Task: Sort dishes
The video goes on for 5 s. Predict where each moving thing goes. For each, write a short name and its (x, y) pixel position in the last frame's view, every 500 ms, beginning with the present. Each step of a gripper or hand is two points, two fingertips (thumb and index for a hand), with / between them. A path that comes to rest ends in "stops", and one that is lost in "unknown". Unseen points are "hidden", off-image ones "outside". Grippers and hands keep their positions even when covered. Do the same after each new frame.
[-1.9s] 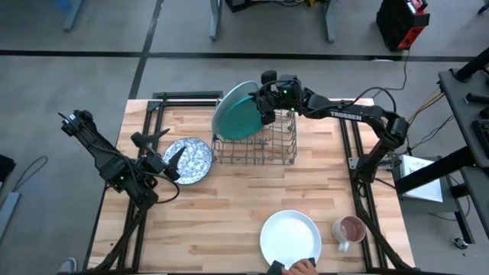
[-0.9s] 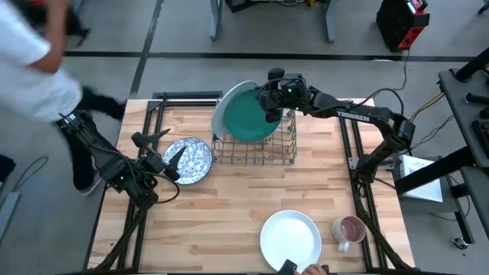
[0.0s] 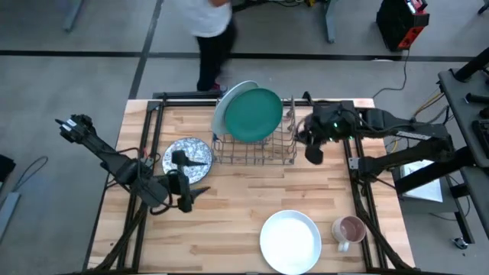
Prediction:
white plate: (290, 242) (290, 242) (290, 242) (290, 242) (289, 243) (286, 240) (280, 233) (275, 219) (274, 215) stops
robot's left gripper: (206, 163)/(209, 184) (220, 182)/(219, 202) (228, 193)/(227, 208) (228, 194)/(227, 209) (227, 194)/(227, 209) (228, 193)/(228, 208) (235, 191)/(235, 205) (241, 197)/(241, 212) (247, 208)/(245, 222) (250, 217)/(248, 229) (253, 219)/(251, 230)
robot's right gripper: (294, 140)/(294, 137) (300, 176)/(300, 173) (299, 205)/(299, 199) (297, 217)/(297, 208) (294, 221)/(295, 211) (286, 218)/(287, 212) (281, 211)/(281, 210) (275, 189)/(276, 189) (296, 193)/(296, 193) (299, 200)/(302, 198) (293, 206)/(298, 201)

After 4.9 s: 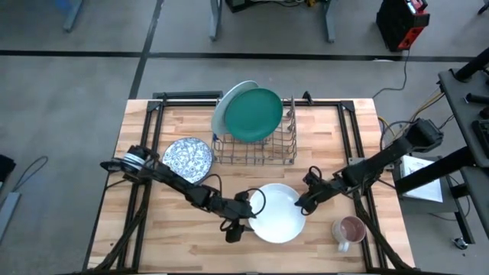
white plate: (277, 213) (275, 214) (275, 210) (278, 204) (295, 211) (322, 224) (299, 185) (276, 147) (257, 117) (258, 121) (259, 123)
robot's left gripper: (253, 219)/(251, 230) (254, 220)/(252, 231) (253, 217)/(250, 229) (238, 200)/(232, 214) (205, 163)/(202, 180) (182, 129)/(185, 147) (179, 118)/(186, 135) (169, 104)/(179, 119) (165, 93)/(177, 107) stops
robot's right gripper: (295, 205)/(300, 199) (283, 210)/(286, 205) (283, 203)/(283, 201) (283, 193)/(283, 191) (297, 194)/(295, 192) (314, 204)/(311, 203) (273, 131)/(272, 129) (271, 101)/(272, 99) (264, 104)/(264, 102) (261, 107)/(260, 104) (260, 110)/(259, 108)

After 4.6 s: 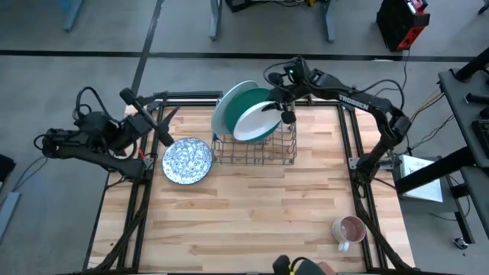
hand on the right: (311, 273)/(319, 264) (310, 272)/(318, 264) (309, 272)/(317, 264) (310, 273)/(318, 266) (314, 273)/(321, 268) (316, 273)/(325, 270) outside outside (318, 273)/(325, 266) (315, 272)/(322, 264) (300, 270)/(307, 260)
robot's left gripper: (168, 92)/(179, 105) (169, 93)/(179, 106) (171, 95)/(181, 108) (172, 95)/(182, 109) (174, 97)/(184, 110) (175, 98)/(185, 111) stops
robot's right gripper: (261, 108)/(260, 106) (260, 111)/(259, 109) (260, 111)/(259, 106) (261, 109)/(260, 105) (264, 106)/(263, 98) (266, 106)/(266, 96) (268, 105)/(268, 94) (273, 102)/(275, 90) (273, 97)/(276, 85) (268, 97)/(270, 87) (255, 99)/(255, 88)

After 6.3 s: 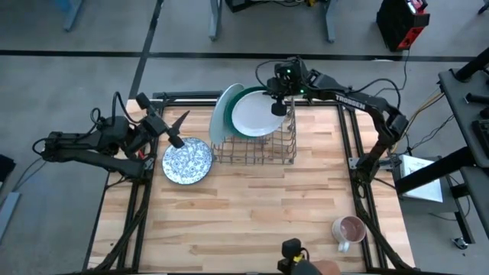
white plate: (259, 113) (261, 114) (264, 115) (263, 117) (263, 120) (264, 125) (265, 125) stops
hand on the right: (307, 271)/(315, 262) (309, 273)/(317, 264) outside outside (314, 271)/(320, 262) (308, 270)/(314, 261) (309, 270)/(316, 261) (312, 271)/(320, 261) (315, 272)/(324, 262) (319, 273)/(325, 267) outside
robot's right gripper: (262, 92)/(262, 92) (265, 93)/(265, 93) (267, 94)/(267, 94) (265, 95)/(265, 95) (267, 105)/(267, 105) (263, 108)/(263, 108) (263, 111)/(263, 109) (263, 113)/(262, 110) (266, 113)/(264, 106) (268, 115)/(264, 106) (265, 118)/(261, 108)

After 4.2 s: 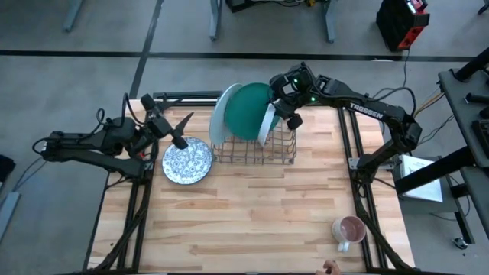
white plate: (267, 124) (268, 125) (268, 123) (268, 126) (266, 129) (265, 130) (265, 132) (268, 134) (272, 135) stops
robot's left gripper: (184, 100)/(193, 112) (184, 100)/(193, 112) (184, 100)/(193, 112) (185, 100)/(194, 113) (185, 100)/(194, 113) (185, 100)/(194, 113) (186, 101)/(195, 113) (187, 101)/(196, 114) (191, 103)/(199, 115) (194, 128)/(197, 141) (184, 146)/(188, 157)
robot's right gripper: (267, 113)/(264, 105) (267, 118)/(263, 110) (265, 118)/(262, 107) (264, 129)/(258, 115) (262, 135)/(256, 122) (258, 139)/(251, 124) (256, 144)/(251, 127) (258, 145)/(254, 127) (259, 140)/(256, 120) (273, 135)/(272, 114) (274, 145)/(274, 126)

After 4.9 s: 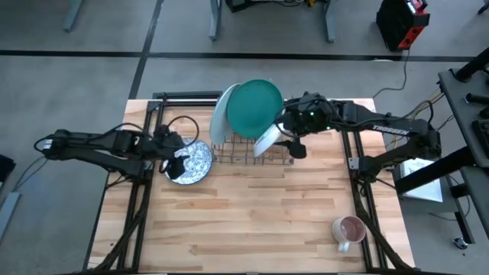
blue patterned plate: (187, 160) (187, 160) (187, 160) (187, 163) (188, 166) (188, 170) (189, 177) (190, 183) (200, 193) (206, 205) (206, 205)
robot's left gripper: (185, 145)/(189, 156) (178, 149)/(184, 159) (182, 151)/(189, 159) (181, 155)/(188, 163) (182, 160)/(188, 168) (185, 174)/(190, 183) (188, 185)/(192, 195) (181, 165)/(186, 174) (201, 185)/(204, 195) (196, 190)/(198, 202) (185, 188)/(187, 199)
robot's right gripper: (274, 144)/(273, 124) (274, 145)/(276, 127) (277, 143)/(279, 124) (287, 139)/(290, 120) (281, 143)/(284, 124) (278, 146)/(281, 127) (278, 146)/(281, 127) (278, 147)/(280, 129) (279, 151)/(279, 132) (282, 150)/(285, 132) (289, 178)/(292, 163)

